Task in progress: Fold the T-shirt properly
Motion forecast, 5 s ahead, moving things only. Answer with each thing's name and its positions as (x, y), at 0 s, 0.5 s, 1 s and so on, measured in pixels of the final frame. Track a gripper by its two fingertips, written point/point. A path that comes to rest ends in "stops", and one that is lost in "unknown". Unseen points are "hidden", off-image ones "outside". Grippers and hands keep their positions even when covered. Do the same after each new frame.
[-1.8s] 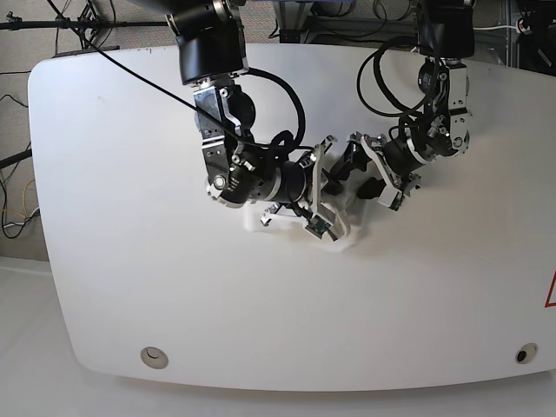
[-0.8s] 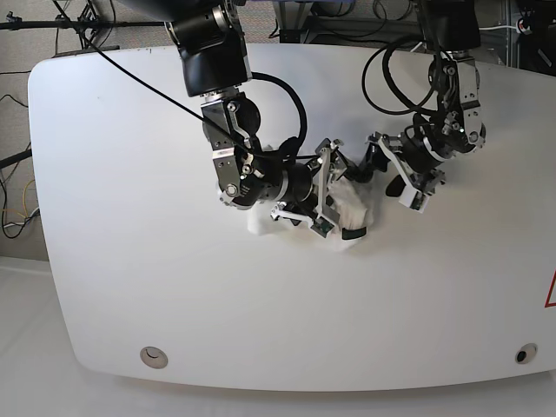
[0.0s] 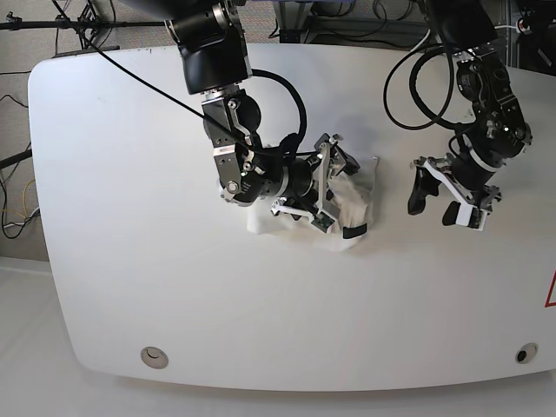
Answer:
white T-shirt: (313, 196) (313, 196) (313, 196) (313, 196) (313, 195) (313, 195) (308, 193) (306, 190) (306, 191) (301, 197) (299, 198)
robot's left gripper: (446, 223)/(417, 214) (481, 233)/(451, 226) (474, 224)/(444, 216) (417, 214)/(385, 199) (391, 184)/(391, 184) (360, 158)/(360, 157) (355, 158)/(355, 157) (352, 172)/(352, 172) (348, 206)/(347, 206) (343, 237)/(342, 237) (341, 243)/(341, 242)
robot's right gripper: (353, 170)/(331, 193) (374, 162)/(355, 191) (368, 188)/(346, 217) (311, 251)/(306, 256) (299, 253)/(298, 253) (287, 251)/(286, 252) (262, 242)/(261, 243) (262, 219)/(262, 219) (263, 196)/(263, 196) (265, 174)/(264, 175) (264, 179)/(263, 180)

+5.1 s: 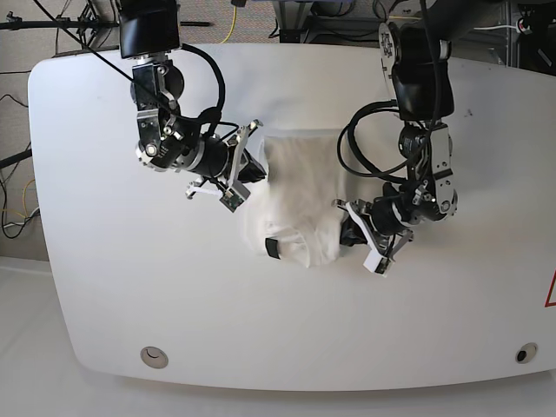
white T-shirt: (299, 198) (299, 198) (299, 198) (299, 198) (301, 209) (302, 229) (301, 244) stops
robot's left gripper: (341, 243)/(341, 243) (401, 244)/(401, 244) (439, 189)/(439, 189) (435, 163)/(435, 163) (451, 152)/(451, 152) (457, 147)/(457, 147) (460, 147)/(459, 147) (472, 149)/(471, 149) (534, 146)/(534, 146) outside (554, 47)/(554, 47)
robot's right gripper: (259, 177)/(259, 178) (240, 150)/(239, 150) (274, 119)/(273, 119) (311, 120)/(310, 121) (314, 140)/(313, 141) (326, 166)/(325, 167) (332, 186)/(331, 187) (316, 184)/(316, 185) (199, 193)/(198, 193) (56, 138)/(55, 138) (17, 39)/(16, 39)

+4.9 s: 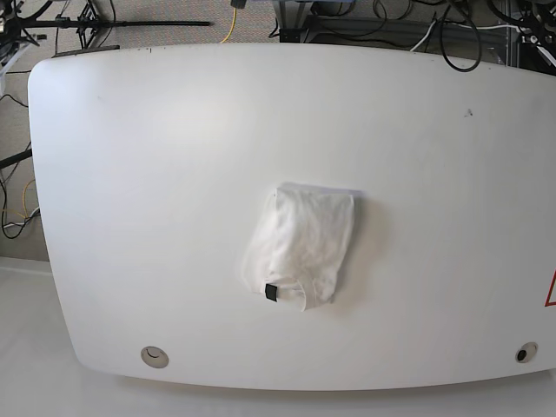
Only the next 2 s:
robot's left gripper: outside (506, 20)/(505, 20) outside outside outside
robot's right gripper: (11, 60)/(11, 60) outside outside outside outside

